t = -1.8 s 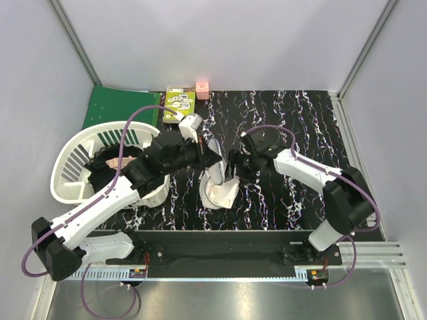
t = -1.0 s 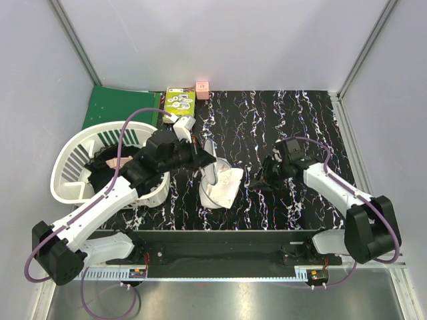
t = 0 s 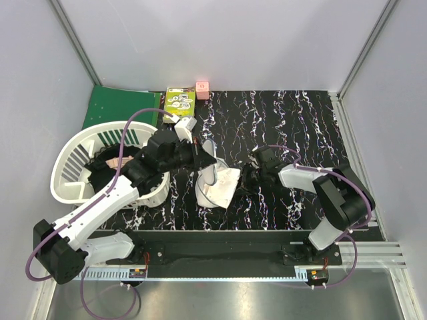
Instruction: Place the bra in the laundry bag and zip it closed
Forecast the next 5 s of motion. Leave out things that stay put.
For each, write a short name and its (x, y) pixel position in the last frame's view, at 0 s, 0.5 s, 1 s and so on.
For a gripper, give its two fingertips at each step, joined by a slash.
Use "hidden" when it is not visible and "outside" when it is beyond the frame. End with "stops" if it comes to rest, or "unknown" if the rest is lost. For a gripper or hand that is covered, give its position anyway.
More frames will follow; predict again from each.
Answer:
white mesh laundry bag: (213, 179) (214, 182) (215, 185) (218, 188) (222, 189) (222, 190) (224, 189) (225, 188) (225, 189) (228, 187) (231, 178)
white bra: (223, 187) (223, 185) (225, 184) (226, 186) (226, 188) (228, 189) (229, 187) (231, 187) (232, 185) (234, 182) (235, 177)
robot's left gripper: (216, 160)/(216, 160) (206, 162)/(208, 162) (204, 147)/(212, 148) (239, 176)/(242, 177) (240, 187)/(241, 187) (241, 185)/(247, 186) (240, 180)/(241, 180) (244, 195)/(246, 195) (226, 178)/(239, 181) (201, 197)/(219, 200) (212, 170)/(212, 170)
robot's right gripper: (231, 192)/(232, 193) (234, 192)/(234, 192) (237, 191)/(237, 191) (238, 188)/(238, 188) (241, 188)/(241, 188) (247, 190)/(247, 190) (246, 189)/(246, 189) (250, 187)/(250, 187) (250, 188)/(250, 188) (250, 189)/(250, 189) (255, 178)/(255, 178)

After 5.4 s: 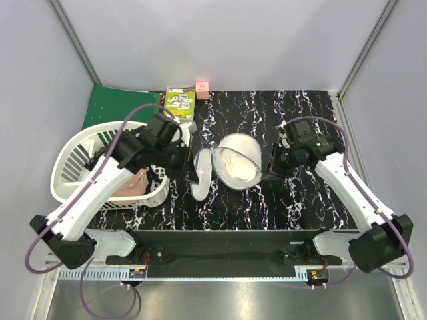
white mesh laundry bag: (231, 165) (229, 177) (223, 163) (221, 163) (213, 173) (215, 188) (218, 194) (220, 189) (223, 184) (220, 186) (218, 188)
white bra: (238, 165) (234, 175) (226, 157) (221, 159) (217, 165) hidden hidden hidden hidden hidden hidden
robot's left gripper: (199, 181)/(199, 181) (207, 186)/(207, 186) (214, 178)/(214, 178) (212, 174)/(212, 174) (209, 181)/(217, 166) (199, 180)/(216, 176) (206, 181)/(220, 186) (224, 179)/(224, 179) (222, 168)/(222, 168) (214, 178)/(214, 178) (210, 181)/(210, 181)
robot's right gripper: (262, 178)/(262, 178) (255, 177)/(255, 177) (240, 170)/(257, 168) (225, 197)/(237, 183) (224, 182)/(224, 182) (239, 201)/(239, 201) (240, 201)/(240, 201) (242, 187)/(249, 184) (249, 179)/(269, 187) (232, 181)/(246, 197) (226, 189)/(236, 204)

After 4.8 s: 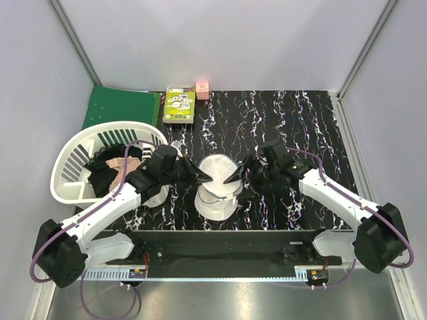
white mesh laundry bag: (218, 187) (218, 190) (225, 183) (230, 180) (231, 180) stops
robot's left gripper: (211, 179)/(211, 179) (206, 185)/(210, 181) (202, 191)/(207, 190) (229, 190)/(236, 191) (226, 188)/(236, 188) (226, 187)/(229, 187) (221, 184)/(228, 184) (218, 183)/(233, 182) (224, 184)/(228, 184) (223, 186)/(227, 185) (225, 187)/(230, 187)
robot's right gripper: (225, 183)/(236, 197) (229, 195)/(229, 195) (235, 182)/(235, 182) (237, 176)/(237, 176) stops

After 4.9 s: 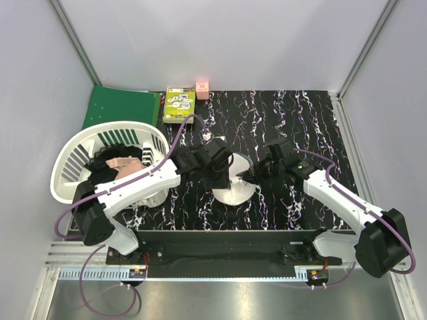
white mesh laundry bag: (234, 179) (234, 179) (236, 176) (232, 170) (237, 170) (233, 171) (232, 164) (225, 172) (227, 172) (233, 166) (238, 162)
robot's left gripper: (224, 187)/(229, 187) (226, 187)/(228, 187) (211, 187)/(211, 187) (230, 185)/(230, 185) (243, 189)/(243, 189) (242, 185)/(242, 185) (213, 179)/(213, 179) (239, 183)/(239, 183) (241, 183)/(241, 183) (212, 184)/(212, 184) (234, 182)/(235, 181)
robot's right gripper: (239, 177)/(239, 177) (239, 177)/(239, 177) (243, 174)/(243, 174) (242, 149)/(256, 159) (245, 169)/(257, 182) (246, 174)/(246, 174) (243, 156)/(243, 156) (247, 159)/(263, 168) (238, 169)/(244, 173) (243, 158)/(243, 158) (243, 159)/(261, 169)

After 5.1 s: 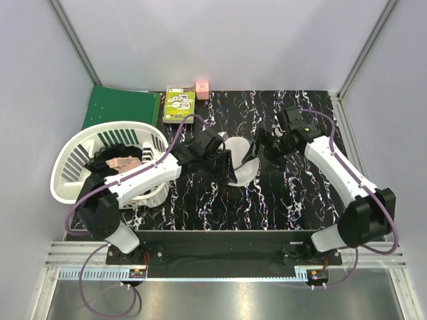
white mesh laundry bag: (239, 162) (240, 162) (240, 162) (241, 161) (240, 162) (236, 165) (232, 160) (230, 165) (233, 168) (237, 167) (235, 164)
robot's left gripper: (229, 181)/(236, 181) (222, 174)/(228, 175) (221, 175)/(227, 176) (225, 174)/(225, 174) (232, 178)/(232, 178) (230, 176)/(230, 176) (215, 172)/(215, 172) (237, 176)/(237, 176) (243, 180)/(243, 180) (216, 172)/(216, 172) (205, 166)/(211, 166)
robot's right gripper: (244, 162)/(262, 172) (240, 164)/(254, 177) (238, 162)/(252, 176) (238, 165)/(249, 177) (238, 163)/(245, 172) (243, 168)/(243, 168) (241, 162)/(242, 163) (246, 164)/(261, 175) (241, 166)/(247, 172) (246, 164)/(246, 164) (244, 154)/(254, 162)

